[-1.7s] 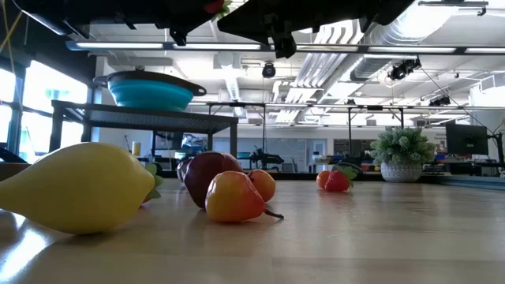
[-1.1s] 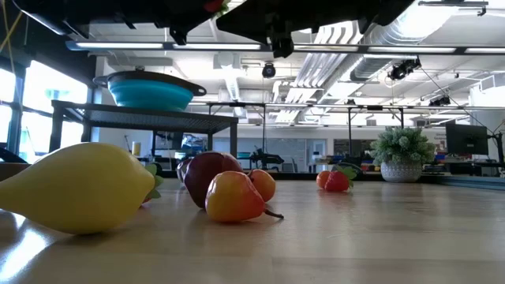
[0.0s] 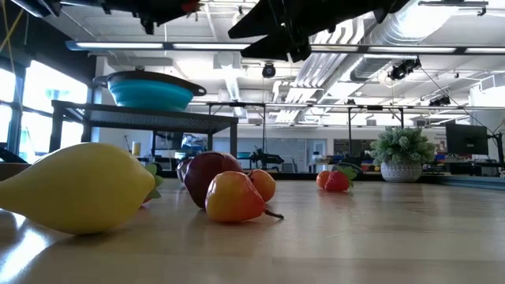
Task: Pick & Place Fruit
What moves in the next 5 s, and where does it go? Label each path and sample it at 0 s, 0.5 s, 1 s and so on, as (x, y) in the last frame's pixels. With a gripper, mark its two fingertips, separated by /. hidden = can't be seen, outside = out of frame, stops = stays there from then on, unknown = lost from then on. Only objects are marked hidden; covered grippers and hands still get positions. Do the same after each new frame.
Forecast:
red strawberry: (191, 6) (166, 17) hidden hidden hidden hidden hidden hidden hidden hidden hidden
robot's left gripper: (199, 5)/outside (169, 11)/(173, 5) (157, 23)/(163, 21) (155, 46)/(161, 44) (149, 76)/(156, 74) (150, 85)/(157, 83) (151, 83)/(159, 81) (166, 75)/(167, 74) (168, 66)/(169, 65) (156, 36)/(156, 35) (160, 44)/(160, 42)
robot's right gripper: (231, 34)/(242, 52) (232, 37)/(243, 54) (232, 36)/(243, 54) (230, 31)/(242, 51) (230, 32)/(242, 51) (230, 32)/(242, 51) (230, 32)/(242, 51) (230, 32)/(242, 51) (230, 32)/(242, 51) (230, 32)/(242, 51) (239, 55)/(251, 73)

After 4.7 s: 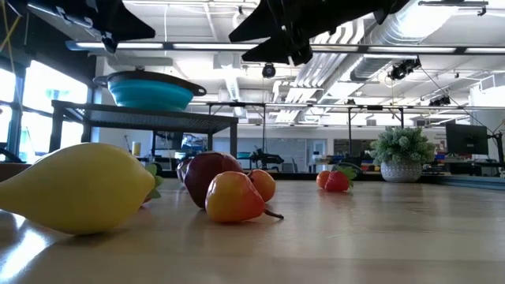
robot's left gripper: (156, 37)/(155, 35) (165, 37)/(165, 35) (161, 20)/(160, 19) (160, 22)/(159, 20) (159, 24)/(158, 23) stops
robot's right gripper: (232, 38)/(244, 56) (250, 60)/(261, 78) (318, 94)/(324, 106) (357, 122)/(355, 125) (362, 158)/(361, 155) (356, 171)/(356, 168) (352, 171)/(353, 168) (355, 173)/(352, 167) (357, 174)/(350, 166) (340, 163)/(337, 155) (353, 172)/(347, 164)

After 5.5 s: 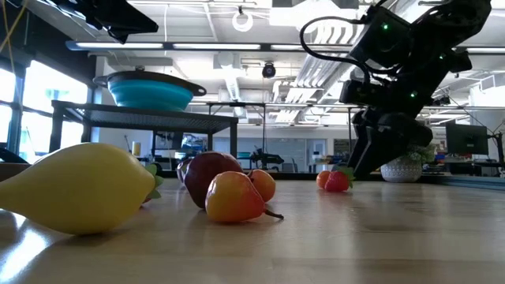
red strawberry: (339, 181) (338, 181) (336, 181) (334, 181) (332, 181) (331, 181) (329, 180) (329, 180) (312, 143) (295, 102) (285, 78)
robot's right gripper: (355, 176)/(349, 170) (351, 186)/(347, 182) (349, 188)/(345, 184) (349, 173)/(346, 169) (346, 173)/(344, 168) (342, 177)/(341, 174) (341, 176)/(340, 174) (341, 175)/(341, 175) (327, 147)/(327, 147) (299, 85)/(299, 85) (300, 81)/(300, 81)

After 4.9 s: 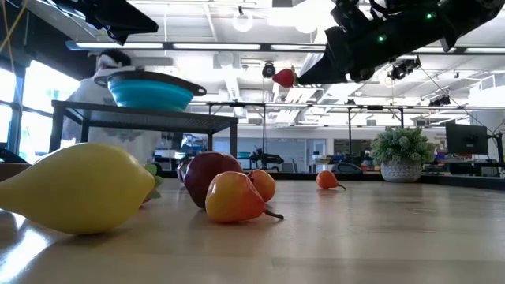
red strawberry: (286, 78) (285, 77) (275, 41) (232, 37) (205, 28) (199, 22) (200, 26) (202, 32) (203, 37) stops
robot's left gripper: (158, 28)/(157, 27) (170, 47)/(167, 35) (182, 52)/(181, 31) (198, 54)/(199, 34) (199, 52)/(200, 31) (200, 49)/(199, 26) (215, 49)/(215, 26) (216, 45)/(217, 21) (216, 44)/(217, 23) (216, 40)/(216, 27) (216, 39)/(216, 28)
robot's right gripper: (300, 81)/(300, 81) (299, 79)/(299, 79) (290, 45)/(290, 45) (247, 34)/(247, 34) (221, 29)/(221, 29) (215, 26)/(216, 26) (218, 30)/(218, 30) (221, 39)/(221, 39) stops

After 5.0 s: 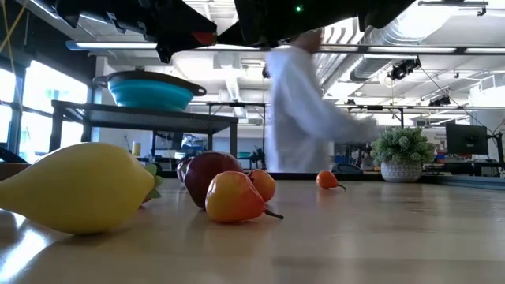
red strawberry: (203, 37) (203, 37) (203, 37) (204, 36) (186, 17) (158, 17) hidden hidden hidden hidden hidden
robot's left gripper: (216, 39)/(216, 28) (216, 40)/(216, 29) (216, 41)/(216, 30) (216, 41)/(216, 30) (198, 19)/(198, 9) (163, 20)/(169, 16) (153, 40)/(160, 40) (153, 63)/(160, 62) (154, 80)/(162, 78) (154, 79)/(163, 76) (164, 60)/(167, 56)
robot's right gripper: (221, 39)/(221, 39) (221, 39)/(221, 39) (218, 37)/(223, 36) (237, 42)/(251, 36) (246, 64)/(259, 59) (243, 66)/(256, 62) (240, 68)/(253, 66) stops

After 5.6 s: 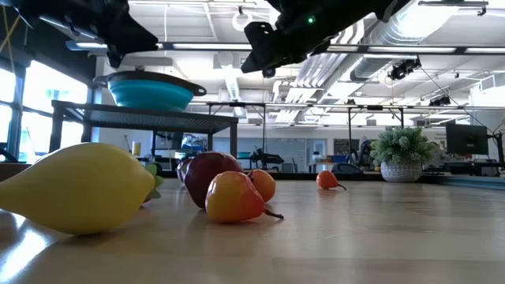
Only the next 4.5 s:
robot's left gripper: (158, 48)/(157, 41) (158, 39)/(156, 31) (156, 28)/(152, 21) (167, 37)/(165, 30) (179, 26)/(174, 19) (191, 42)/(187, 36) (194, 33)/(191, 26) (176, 34)/(171, 28) (147, 28)/(142, 22) (146, 32)/(141, 26)
robot's right gripper: (245, 69)/(259, 66) (245, 69)/(259, 66) (245, 69)/(259, 66) (243, 65)/(258, 64) (246, 74)/(260, 73) (246, 75)/(260, 74) (247, 77)/(261, 76) (247, 76)/(261, 76) (252, 99)/(265, 104) (296, 133)/(310, 136)

